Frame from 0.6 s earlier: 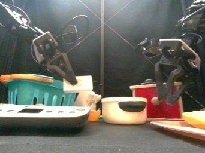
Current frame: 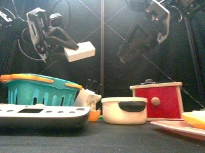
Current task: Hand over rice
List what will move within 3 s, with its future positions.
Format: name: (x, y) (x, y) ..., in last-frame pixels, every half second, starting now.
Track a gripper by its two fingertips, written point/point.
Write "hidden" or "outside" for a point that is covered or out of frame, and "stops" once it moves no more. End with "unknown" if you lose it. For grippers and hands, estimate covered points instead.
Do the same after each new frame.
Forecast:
small white rice box: (80, 51) (75, 48) (71, 46) (70, 46) (69, 46) (67, 47) (66, 48)
left gripper: (78, 49)/(74, 54) (74, 44)/(70, 51) (70, 41)/(67, 50) (67, 41)/(65, 50) (67, 40)/(66, 52) (67, 39)/(67, 56) (67, 38)/(69, 59)
right gripper: (119, 56)/(123, 62) (97, 51)/(101, 55) (82, 46)/(86, 47) (73, 46)/(78, 44) (68, 49)/(74, 46) (68, 50)/(74, 46) (69, 50)/(74, 47)

